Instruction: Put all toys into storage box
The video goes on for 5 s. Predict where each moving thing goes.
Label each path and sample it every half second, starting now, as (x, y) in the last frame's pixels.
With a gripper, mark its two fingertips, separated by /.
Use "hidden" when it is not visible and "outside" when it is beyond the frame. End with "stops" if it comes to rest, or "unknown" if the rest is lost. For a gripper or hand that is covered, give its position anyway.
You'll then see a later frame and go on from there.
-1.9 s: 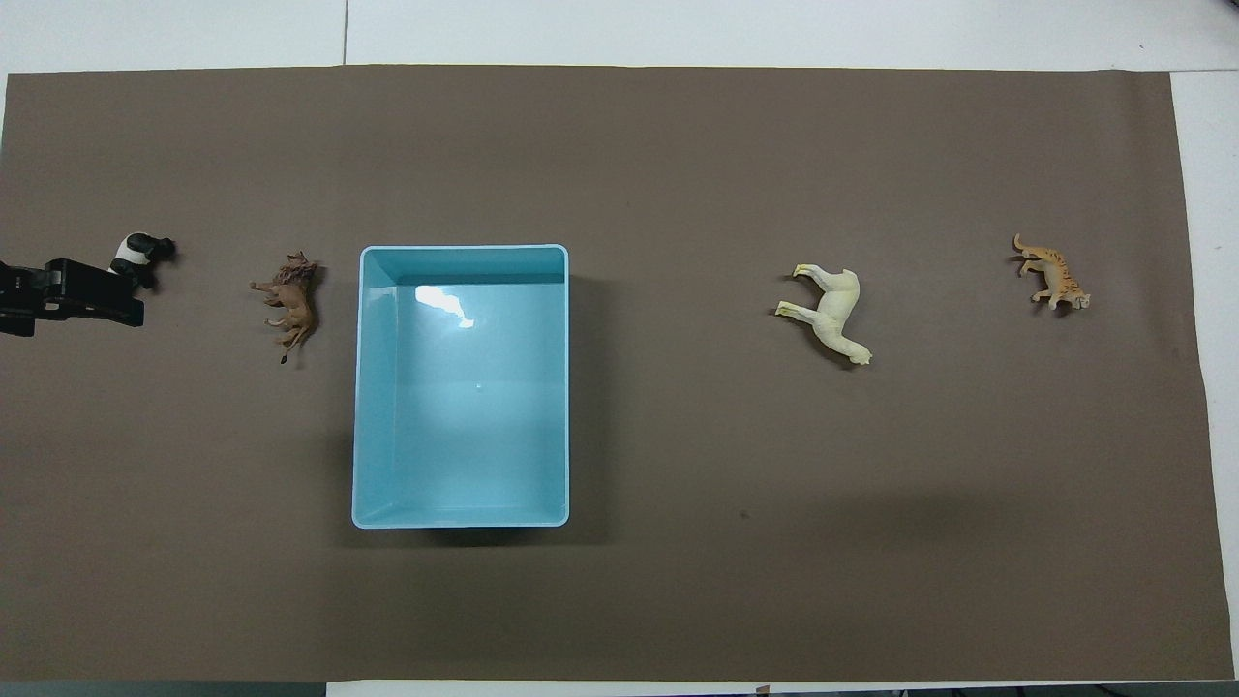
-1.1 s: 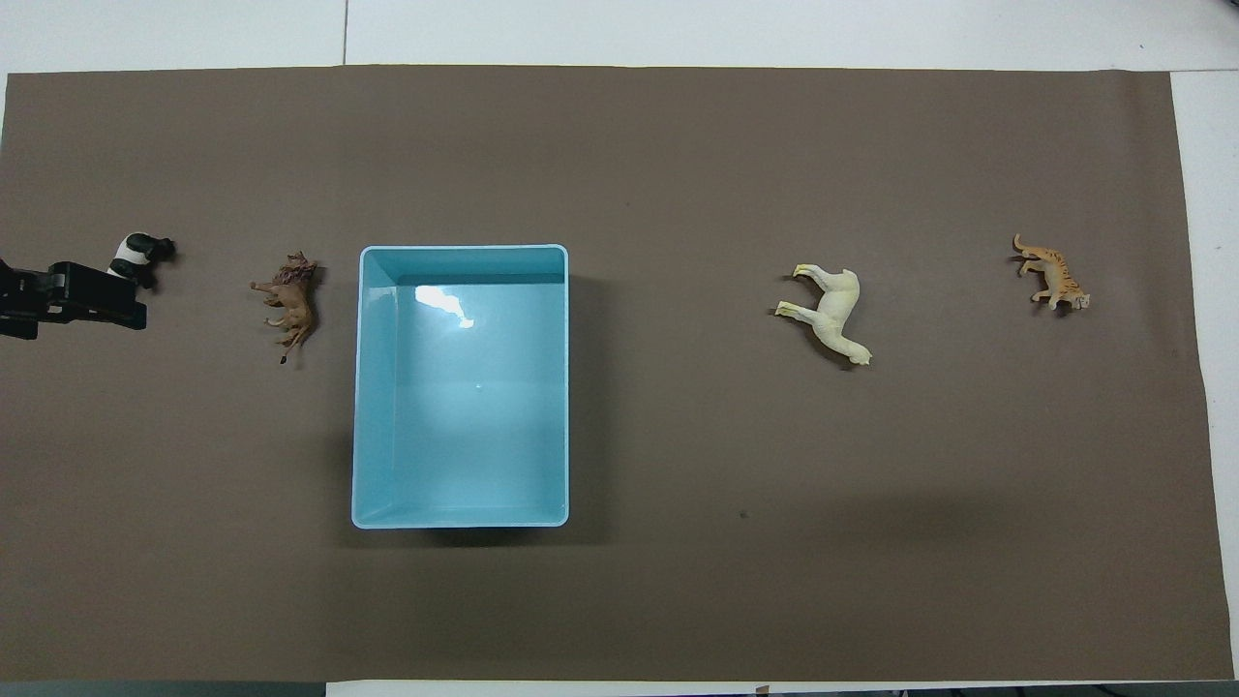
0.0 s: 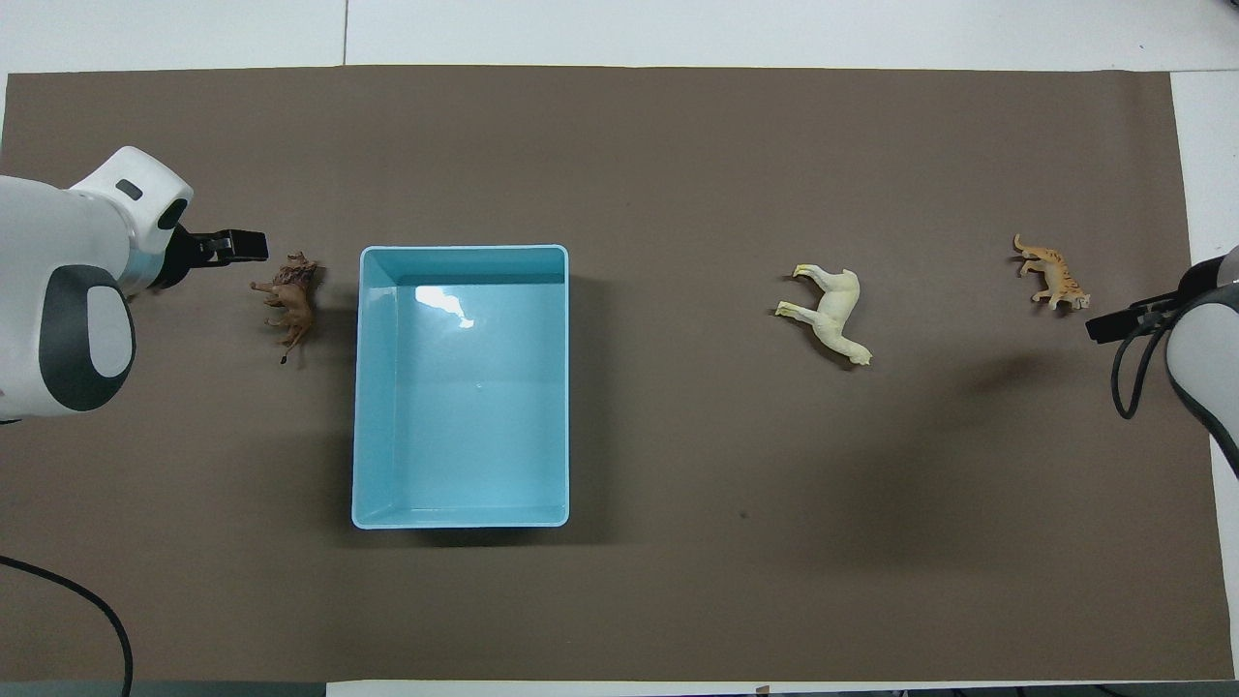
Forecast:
brown toy lion: (292, 304) (292, 304) (292, 304) (292, 304) (292, 304) (292, 304) (293, 301) (286, 293) (255, 280) (279, 275) (432, 306)
orange toy tiger: (1051, 275) (1051, 275) (1051, 275) (1051, 275) (1052, 269) (1059, 260) (1073, 261) (1063, 273) (1014, 276) stops
robot's left gripper: (255, 248)/(182, 260) (265, 254)/(191, 265) (284, 252)/(211, 261) (306, 261)/(236, 267) (308, 273)/(238, 277) (313, 276)/(244, 280) (314, 275)/(252, 279) (299, 274)/(267, 276) (266, 258)/(231, 260) (284, 235)/(244, 242) (431, 267)/(370, 286)
robot's right gripper: (1165, 306)/(1090, 329) (1125, 288)/(1063, 323) (1116, 267)/(1057, 304) (1091, 274)/(1036, 307) (1072, 279)/(1040, 298) (1067, 272)/(1036, 293) (1121, 277)/(1084, 299) (1067, 310)/(1015, 320) (1021, 315)/(962, 318) (1024, 314)/(965, 317) (1033, 315)/(974, 317)

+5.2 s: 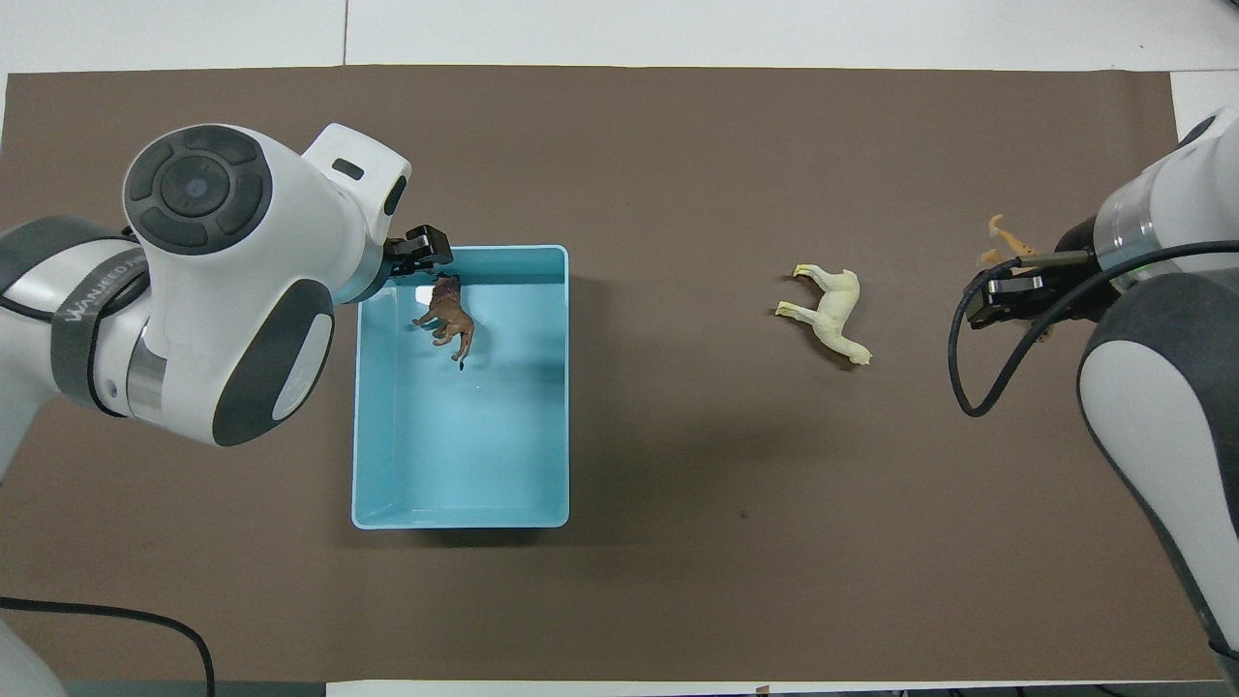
brown toy lion: (447, 316) (451, 323) (451, 323) (451, 323) (451, 323) (453, 335) (453, 335) (453, 335) (452, 335) (437, 339) (432, 342)
orange toy tiger: (1022, 275) (864, 322) hidden (494, 355) (498, 360) (503, 414) stops
black and white toy panda: hidden (136, 265) (136, 265) (136, 265) (136, 265) (136, 265) (130, 260) (142, 248) (292, 219) (511, 305) (539, 315)
robot's left gripper: (422, 261)/(340, 286) (209, 248)/(119, 248) (97, 263)/(15, 239) (141, 280)/(69, 255) (162, 272)/(94, 248) (169, 270)/(102, 247) (163, 263)/(133, 255) (144, 237)/(112, 232) (323, 202)/(287, 211) (425, 246)/(342, 267) (209, 227)/(109, 239)
robot's right gripper: (1034, 315)/(975, 317) (890, 356)/(831, 345) (585, 437)/(532, 417) (477, 397)/(429, 383) (506, 399)/(427, 373) (718, 326)/(634, 287) (889, 268)/(814, 244) (890, 307)/(818, 300) (882, 303)/(813, 299) (869, 300)/(810, 297) (851, 297)/(814, 296)

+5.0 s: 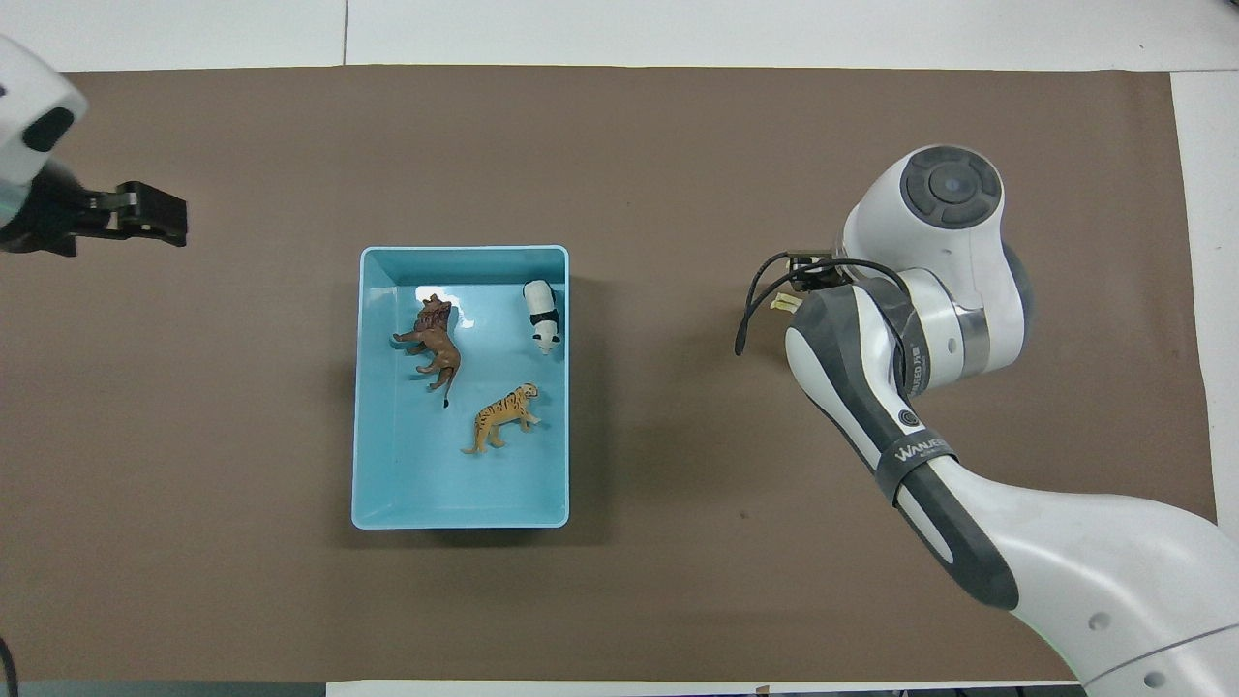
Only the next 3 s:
orange toy tiger: (503, 414) hidden hidden hidden (517, 451) stops
cream toy llama: (823, 302) hidden hidden (494, 325) stops
robot's left gripper: (182, 231)/(80, 242) (98, 340)/outside (108, 339)/outside (110, 330)/outside (116, 328)/(5, 333) (120, 327)/(10, 332) (132, 324)/(26, 330)
robot's right gripper: (850, 293)/(812, 291) (661, 295)/(619, 274) (494, 322)/(452, 299) (532, 339)/(464, 288) (897, 259)/(806, 225) (1218, 259)/(1120, 256) outside/(1221, 352)

